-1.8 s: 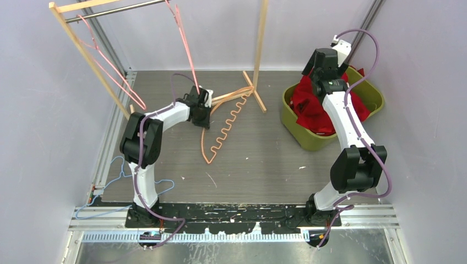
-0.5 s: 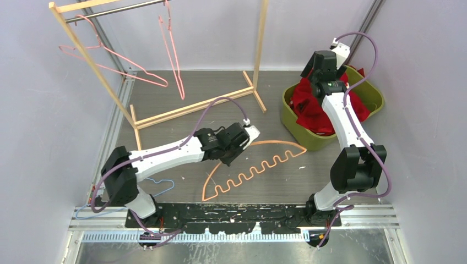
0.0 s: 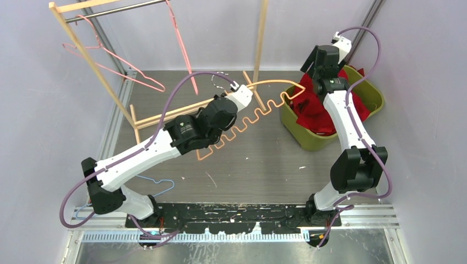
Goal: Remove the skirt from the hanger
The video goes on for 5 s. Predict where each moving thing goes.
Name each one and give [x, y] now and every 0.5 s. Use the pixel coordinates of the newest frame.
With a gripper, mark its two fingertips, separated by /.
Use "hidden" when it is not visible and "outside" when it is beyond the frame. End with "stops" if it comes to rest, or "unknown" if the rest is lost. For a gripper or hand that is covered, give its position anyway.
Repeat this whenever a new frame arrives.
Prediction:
orange wavy hanger: [246, 112] [254, 91] [248, 73] [243, 61] [243, 62] [241, 64] [224, 53] [203, 33] [207, 17] [201, 14] [201, 13]
robot's left gripper: [216, 106]/[217, 106] [220, 89]/[221, 90] [201, 67]/[201, 68] [203, 66]/[203, 66] [207, 67]/[208, 68] [215, 79]/[216, 79] [202, 73]/[203, 73] [181, 50]/[183, 50] [187, 35]/[188, 35] [185, 25]/[186, 26] [185, 27]/[187, 28]
robot's right gripper: [309, 65]/[324, 73] [314, 60]/[319, 61] [310, 61]/[317, 62] [268, 67]/[268, 67] [259, 70]/[260, 70] [256, 69]/[256, 69] [263, 71]/[263, 71] [272, 71]/[272, 71] stops

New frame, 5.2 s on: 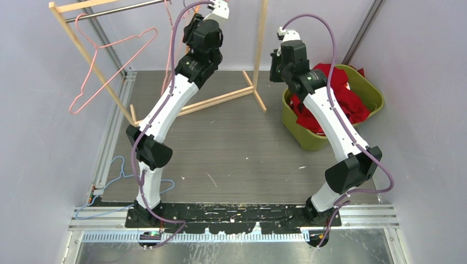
orange wavy hanger: [203, 13] [216, 20] [218, 29] [215, 38] [212, 39] [214, 36] [216, 33] [214, 35] stops
robot's left gripper: [186, 29]/[194, 31] [184, 36]/[205, 46] [176, 46]/[203, 60] [163, 79]/[189, 92] [151, 131]/[173, 132] [142, 168]/[161, 158] [134, 172]/[150, 156] [134, 186]/[147, 170] [132, 190]/[142, 174] [127, 185]/[134, 170] [127, 182]/[134, 169]
robot's right gripper: [272, 71]/[273, 71] [270, 73]/[277, 73] [270, 75]/[280, 75] [271, 76]/[281, 75] [270, 77]/[280, 76] [268, 88]/[278, 88] [269, 100]/[279, 100] stops

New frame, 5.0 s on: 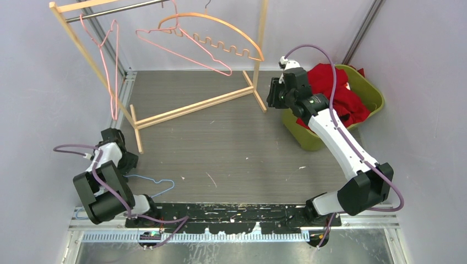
blue wire hanger: [124, 191] [127, 186] [131, 187] [132, 188] [132, 188] [133, 188] [134, 188] [134, 188] [135, 187] [137, 186] [143, 180]
robot's left gripper: [127, 182]/[134, 169] [132, 171]/[132, 171] [140, 172]/[141, 172] [149, 162]/[149, 161] [146, 177]/[150, 171] [143, 188]/[147, 182] [144, 184]/[147, 180] [146, 176]/[150, 171] [146, 182]/[151, 176] [151, 178]/[151, 178] [152, 166]/[152, 166]
robot's right gripper: [269, 100]/[275, 100] [272, 98]/[279, 98] [273, 98]/[280, 98] [269, 102]/[275, 102] [268, 102]/[275, 102] [269, 101]/[276, 101] [271, 100]/[278, 100] [273, 98]/[280, 98] [277, 98]/[284, 98] [284, 97]/[290, 98] [284, 99]/[290, 100]

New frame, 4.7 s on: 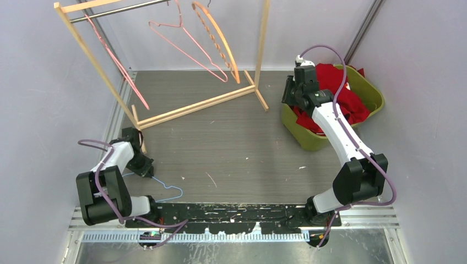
blue wire hanger: [138, 185] [147, 174] [161, 164] [180, 159] [206, 164] [216, 177] [208, 188] [202, 185] [201, 182] [209, 177] [217, 166]
robot's left gripper: [151, 177]/[151, 176] [158, 160]/[158, 159] [173, 154]/[173, 154] [190, 157]/[191, 156] [217, 168]/[217, 168] [216, 155]/[216, 156] [203, 135]/[203, 135] [195, 145]/[200, 146] [182, 155]/[190, 156] [175, 160]/[184, 160] [168, 163]/[178, 163]
robot's right gripper: [284, 98]/[290, 99] [283, 100]/[289, 101] [283, 99]/[289, 100] [283, 103]/[289, 104] [283, 102]/[288, 103] [281, 101]/[285, 102] [274, 102]/[279, 103] [245, 120]/[255, 119] [228, 153]/[235, 151] [216, 151]/[221, 150] [234, 133]/[234, 133]

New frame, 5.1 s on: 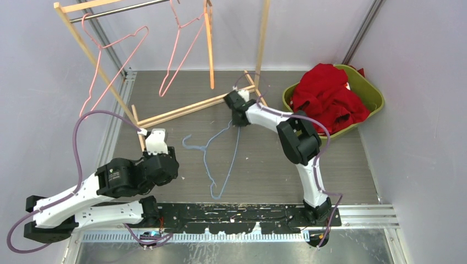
blue wire hanger: [218, 155] [222, 144] [226, 133] [226, 133] [226, 133] [239, 142] [251, 149] [252, 151] [249, 154] stops
robot's left gripper: [168, 163]/[178, 164] [175, 164]/[187, 165] [176, 164]/[188, 165] [170, 165]/[183, 165] [167, 166]/[180, 166] [160, 168]/[173, 169] [168, 167]/[181, 169] [180, 165]/[193, 168] [185, 164]/[198, 168] [183, 164]/[195, 167] [177, 165]/[190, 168]
robot's right gripper: [240, 125]/[240, 125] [248, 110]/[256, 109] [214, 126]/[221, 123] [212, 134]/[219, 132] [212, 133]/[219, 133] [222, 138]/[222, 138] [244, 153]/[244, 153] [255, 143]/[255, 143] [243, 147]/[254, 145] [230, 158]/[242, 156] [231, 158]/[241, 157]

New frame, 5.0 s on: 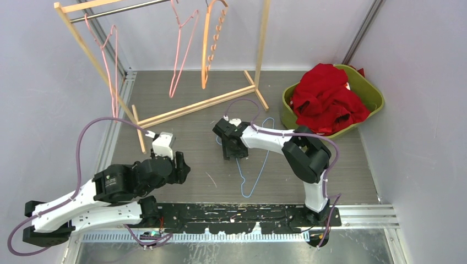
blue wire hanger: [249, 154] [248, 153] [251, 150] [257, 151] [262, 161] [262, 161] [262, 161] [261, 160] [257, 155] [262, 146] [263, 144]
robot's left gripper: [177, 165]/[190, 168] [174, 165]/[188, 168] [173, 165]/[186, 167] [179, 163]/[192, 166] [185, 162]/[198, 166] [187, 164]/[201, 169] [193, 165]/[206, 171] [197, 164]/[210, 169] [197, 162]/[210, 167] [198, 159]/[211, 164] [202, 158]/[215, 163]
robot's right gripper: [231, 158]/[241, 157] [237, 158]/[237, 158] [247, 162]/[247, 162] [250, 142]/[250, 142] [254, 134]/[254, 134] [268, 169]/[276, 169] [266, 171]/[273, 173] [270, 166]/[275, 168] [267, 160]/[267, 160] [277, 146]/[277, 146] [278, 145]/[278, 145]

